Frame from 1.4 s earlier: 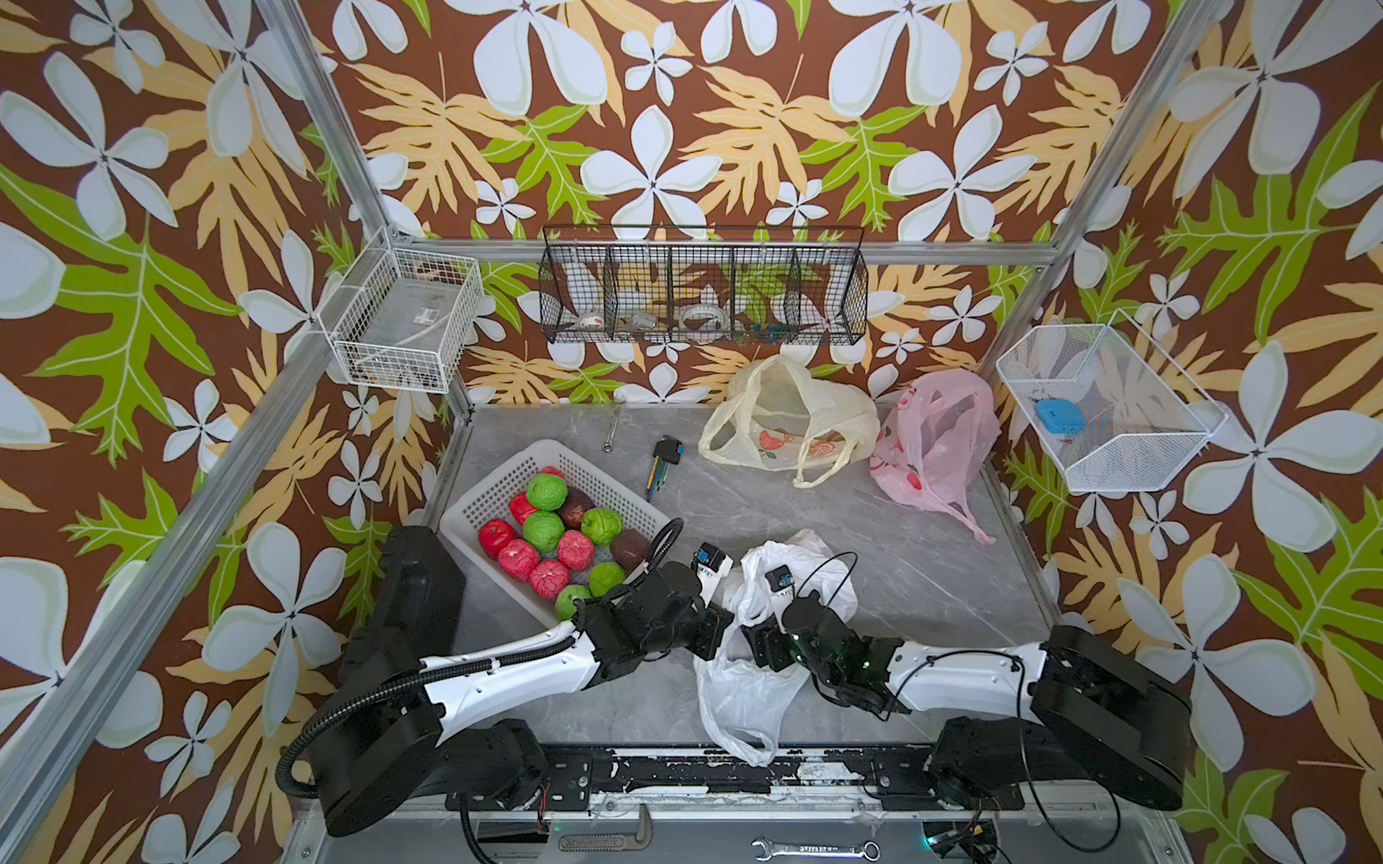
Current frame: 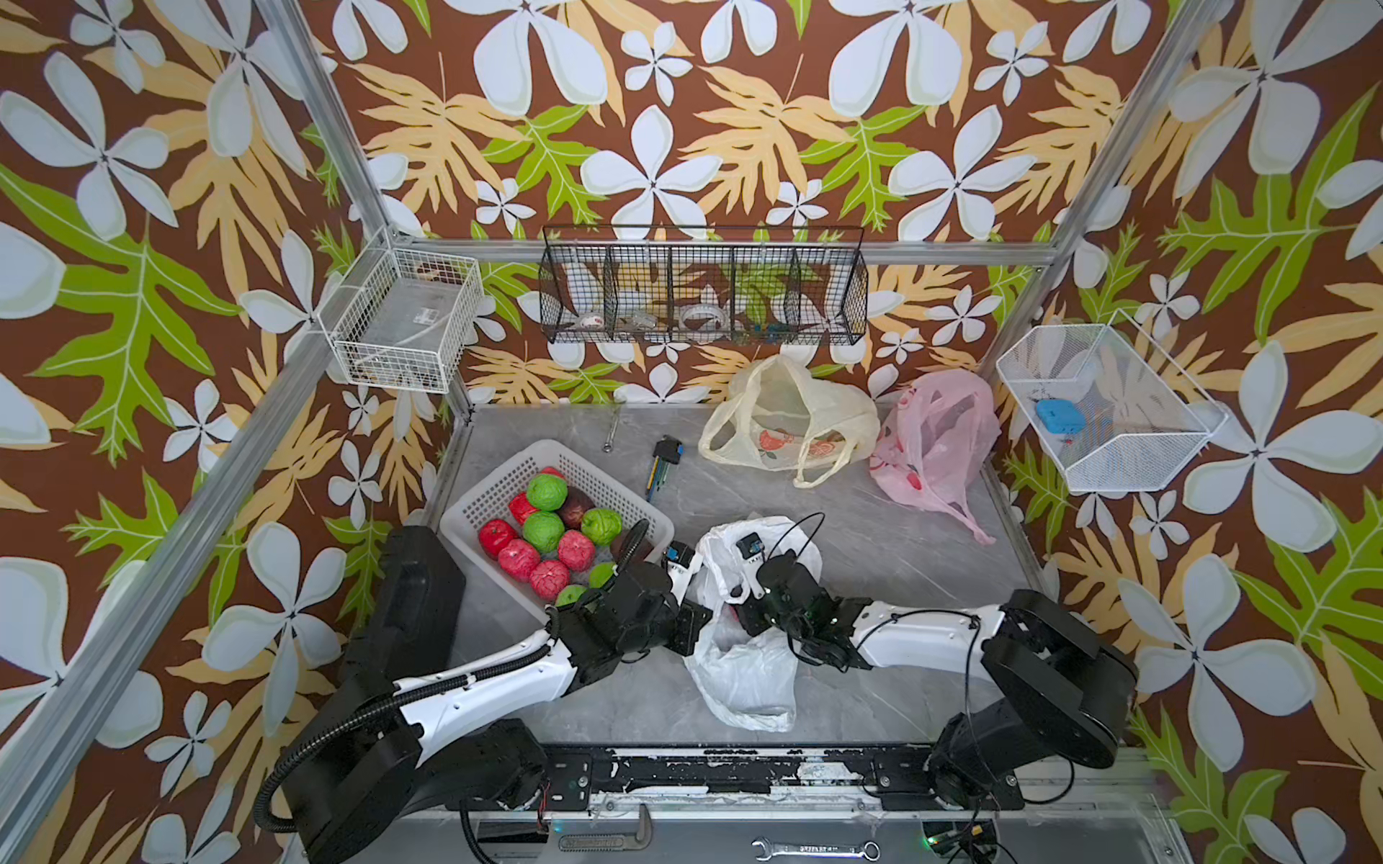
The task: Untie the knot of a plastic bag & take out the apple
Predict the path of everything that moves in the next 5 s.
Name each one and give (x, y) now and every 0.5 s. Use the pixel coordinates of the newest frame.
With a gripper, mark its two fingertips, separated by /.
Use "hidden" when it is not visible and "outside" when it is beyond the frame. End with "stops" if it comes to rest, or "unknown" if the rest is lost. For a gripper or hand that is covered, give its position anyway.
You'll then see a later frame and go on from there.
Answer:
white plastic bag: (750, 620) (739, 620) (737, 618) (726, 644) (713, 650) (707, 652) (708, 642) (710, 631) (711, 621) (710, 612) (714, 601)
red apple: (746, 613) (763, 594) (797, 581) (733, 512) hidden hidden hidden hidden (590, 495) stops
robot's left gripper: (709, 614)/(711, 615) (694, 598)/(695, 598) (691, 601)/(692, 601) (674, 630)/(675, 630) (658, 644)/(660, 644) (652, 642)/(654, 641) (653, 639)/(654, 639) (664, 613)/(666, 613) (665, 603)/(667, 602) (673, 618)/(674, 617) (679, 629)/(680, 629)
robot's right gripper: (728, 594)/(749, 582) (747, 603)/(769, 591) (779, 575)/(804, 564) (711, 503)/(737, 492) (599, 499)/(621, 487) (560, 496)/(594, 474) (589, 484)/(624, 463) (705, 547)/(737, 533) (708, 609)/(721, 604) (708, 571)/(723, 568) (702, 564)/(739, 554)

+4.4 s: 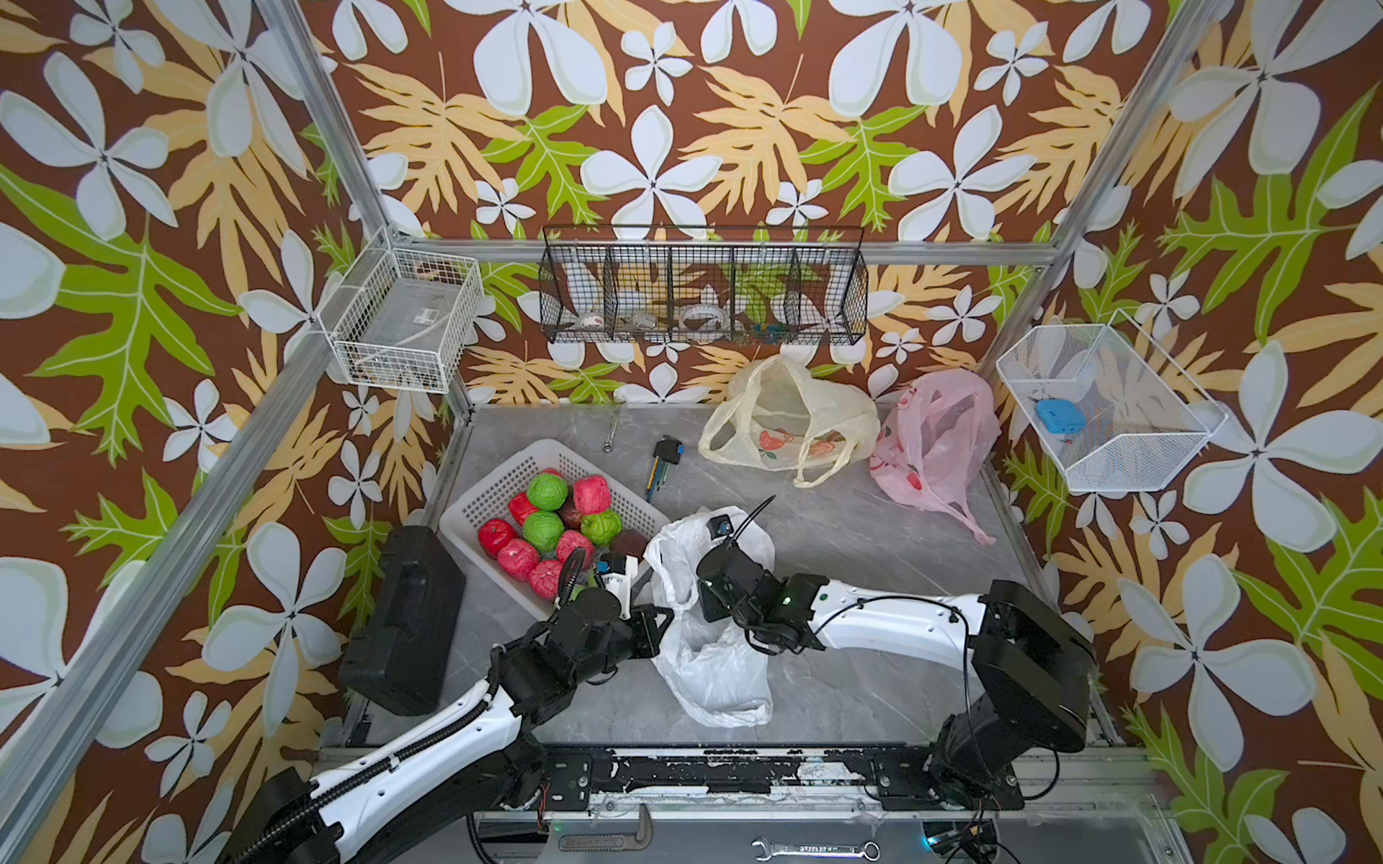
robot's left gripper: (672, 614)/(672, 614) (679, 626)/(679, 626) (680, 639)/(681, 639) (667, 631)/(668, 631) (672, 604)/(673, 605) (695, 593)/(696, 593) (671, 624)/(672, 624) (672, 631)/(673, 631) (670, 639)/(671, 639) (660, 627)/(661, 627) (657, 623)/(658, 623)
robot's right gripper: (705, 578)/(718, 574) (707, 564)/(742, 555) (699, 569)/(722, 559) (702, 574)/(716, 566) (711, 589)/(726, 582) (710, 632)/(724, 628) (692, 590)/(704, 588) (690, 567)/(723, 562) (683, 565)/(710, 558) (703, 574)/(726, 565) (718, 594)/(741, 582)

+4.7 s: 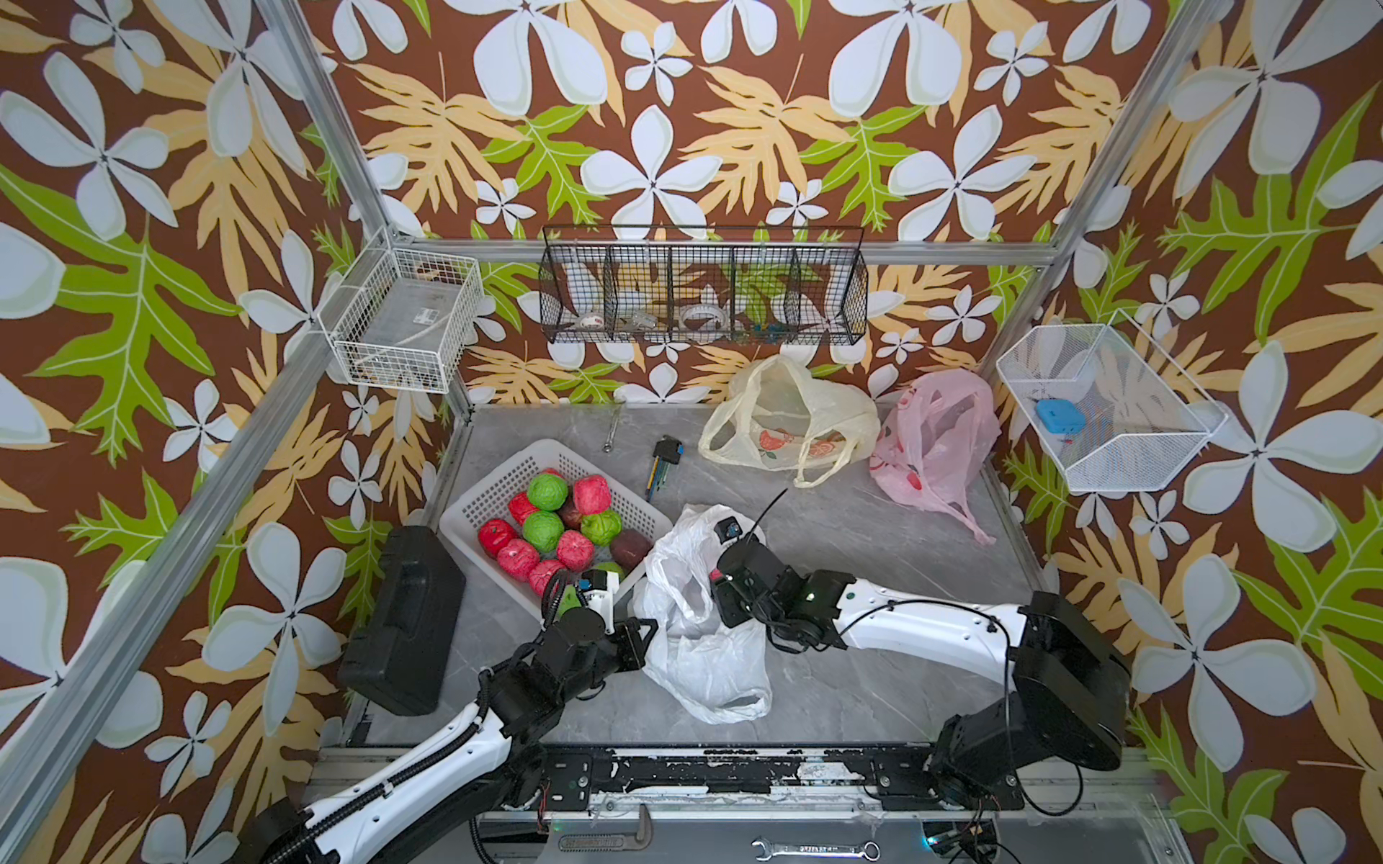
red apple: (726, 581) (749, 566) (690, 489) (608, 519) (575, 568) hidden hidden hidden (577, 570) stops
robot's left gripper: (655, 624)/(656, 624) (667, 615)/(667, 615) (669, 600)/(686, 600) (598, 596)/(622, 593) (572, 588)/(605, 581) (552, 517)/(614, 513) (509, 532)/(563, 516) (518, 530)/(570, 519) stops
robot's right gripper: (712, 588)/(736, 578) (735, 588)/(759, 576) (690, 495)/(717, 485) (584, 507)/(609, 493) (590, 509)/(625, 488) (751, 482)/(803, 461) (910, 548)/(978, 557) (904, 568)/(966, 581) (905, 546)/(964, 559) (883, 531)/(939, 536) (882, 523)/(937, 528)

